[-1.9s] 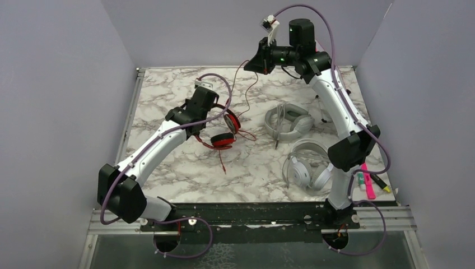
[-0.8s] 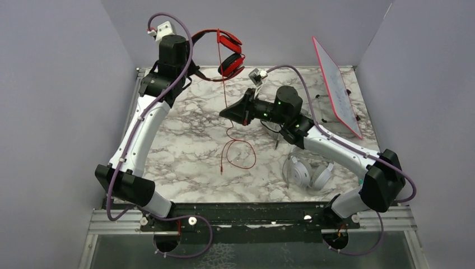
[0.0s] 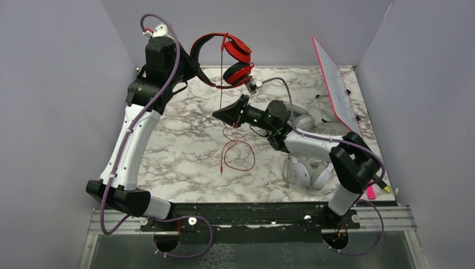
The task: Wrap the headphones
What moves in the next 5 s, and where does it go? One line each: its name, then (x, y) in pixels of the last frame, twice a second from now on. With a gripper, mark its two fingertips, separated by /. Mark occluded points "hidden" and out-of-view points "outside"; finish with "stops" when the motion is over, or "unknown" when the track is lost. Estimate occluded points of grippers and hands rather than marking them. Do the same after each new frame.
red headphones with cable: (223, 60) (223, 49) (221, 45) (220, 56) (218, 110) (205, 119) (208, 108) (220, 71) (221, 50) (226, 47) (231, 82)
robot's left gripper: (198, 63)/(198, 63) (200, 60)/(200, 60) (198, 55)/(198, 55) (194, 50)/(194, 50) (191, 104)/(191, 104) (175, 107)/(175, 107) (179, 101)/(179, 101) (189, 72)/(189, 72) (198, 58)/(198, 58) (204, 52)/(204, 52) (206, 74)/(206, 74)
robot's right gripper: (212, 115)/(213, 114) (206, 122)/(207, 121) (226, 124)/(226, 124) (233, 114)/(233, 114) (248, 82)/(248, 81) (250, 82)/(250, 82) (230, 89)/(230, 89) (215, 112)/(215, 112) (213, 130)/(214, 130) (221, 124)/(221, 124) (234, 110)/(235, 110)

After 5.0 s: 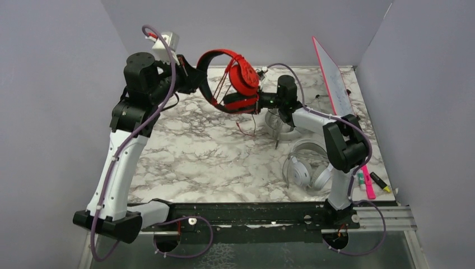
red headphones with cable: (231, 82) (224, 126) (210, 117) (219, 88) (226, 62) (235, 51) (234, 42) (226, 40) stops
robot's left gripper: (206, 73)/(206, 73) (203, 104)/(203, 104) (186, 102)/(186, 102) (191, 87)/(191, 87) (198, 63)/(198, 63) (211, 60)/(211, 60) (213, 53)/(213, 53) (205, 50)/(205, 50) stops
robot's right gripper: (234, 110)/(234, 110) (240, 99)/(241, 98) (245, 97)/(245, 97) (229, 102)/(229, 102) (215, 113)/(216, 113) (217, 121)/(217, 121) (216, 129)/(216, 129) (235, 134)/(245, 124) (243, 117)/(249, 100) (231, 106)/(234, 89) (225, 106)/(225, 102)

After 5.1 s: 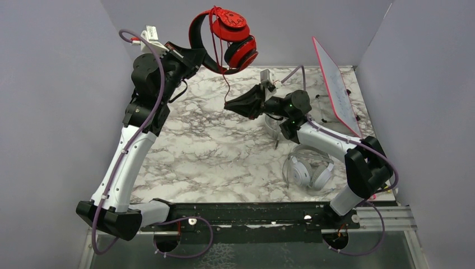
red headphones with cable: (225, 41) (225, 42) (226, 49) (232, 73) (234, 91) (237, 94) (241, 99) (244, 101) (245, 99) (247, 98) (250, 99)
robot's left gripper: (204, 49)/(204, 49) (205, 50)/(205, 50) (204, 54)/(204, 54) (217, 71)/(217, 71) (220, 84)/(220, 84) (221, 85)/(221, 85) (222, 81)/(222, 81) (229, 72)/(229, 72) (230, 70)/(230, 70) (237, 69)/(237, 69) (237, 69)/(237, 69)
robot's right gripper: (225, 105)/(225, 103) (224, 111)/(224, 111) (233, 114)/(233, 114) (251, 103)/(251, 102) (261, 95)/(261, 94) (259, 90)/(258, 89) (259, 91)/(259, 90) (259, 89)/(259, 89) (257, 90)/(257, 90) (248, 88)/(248, 88) (250, 97)/(250, 97)

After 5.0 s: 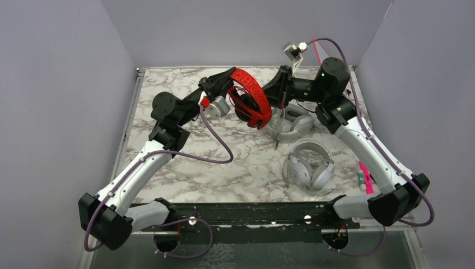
red headphones with cable: (250, 99) (250, 99) (249, 100) (248, 101) (243, 104) (234, 105) (230, 93) (228, 77) (227, 64) (225, 55) (225, 52)
robot's left gripper: (237, 69)/(237, 69) (235, 69)/(235, 69) (235, 69)/(235, 69) (235, 69)/(235, 69) (224, 80)/(224, 80) (208, 98)/(208, 98) (205, 94)/(205, 94) (203, 83)/(203, 83) (203, 74)/(203, 74) (198, 64)/(198, 64) (198, 62)/(198, 62)
robot's right gripper: (250, 98)/(250, 98) (254, 102)/(254, 102) (256, 102)/(257, 99) (260, 92)/(264, 85) (265, 88)/(279, 80) (268, 105)/(281, 101) (256, 132)/(261, 125) (248, 155)/(248, 142) (235, 159)/(235, 145) (236, 162)/(236, 149) (234, 169)/(234, 159)

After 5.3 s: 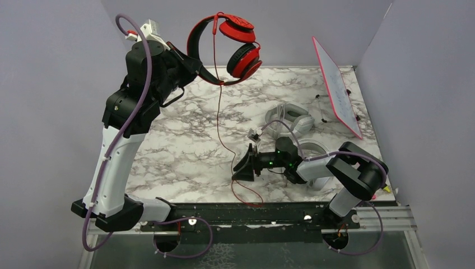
red headphones with cable: (226, 49) (225, 49) (224, 72) (215, 115) (203, 129) (201, 116) (212, 95) (225, 73) (235, 62) (236, 69) (234, 70)
robot's left gripper: (199, 62)/(199, 62) (201, 59)/(201, 59) (198, 70)/(198, 70) (187, 111)/(187, 111) (172, 123)/(172, 123) (169, 109)/(169, 109) (181, 89)/(181, 89) (200, 68)/(200, 68) (216, 66)/(216, 66) (214, 73)/(214, 73) (213, 73)/(213, 73)
robot's right gripper: (232, 177)/(233, 170) (231, 172)/(231, 171) (249, 119)/(249, 118) (258, 80)/(258, 79) (256, 61)/(257, 61) (248, 67)/(248, 67) (229, 101)/(229, 101) (217, 119)/(218, 119) (231, 112)/(231, 111) (237, 99)/(237, 98) (224, 113)/(225, 112)

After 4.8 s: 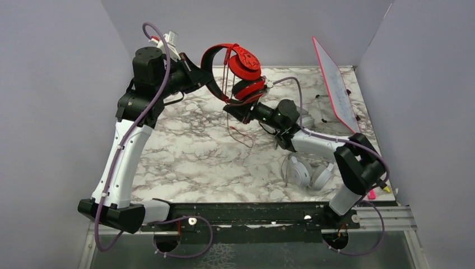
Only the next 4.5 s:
red headphones with cable: (235, 74) (232, 61) (232, 55) (232, 54) (232, 54) (232, 54) (232, 54) (220, 52) (211, 47) (216, 79)
robot's left gripper: (213, 75)/(213, 75) (211, 63)/(211, 63) (211, 60)/(211, 60) (212, 60)/(212, 60) (212, 60)/(212, 60) (212, 60)/(212, 60) (212, 60)/(212, 60) (199, 61)/(199, 61) (179, 49)/(179, 49) (193, 72)/(193, 72)
robot's right gripper: (225, 106)/(225, 106) (223, 119)/(225, 117) (224, 133)/(231, 125) (231, 141)/(239, 135) (233, 150)/(239, 141) (225, 139)/(228, 136) (218, 128)/(220, 127) (247, 117)/(247, 117) (244, 133)/(244, 133) (247, 98)/(247, 97)

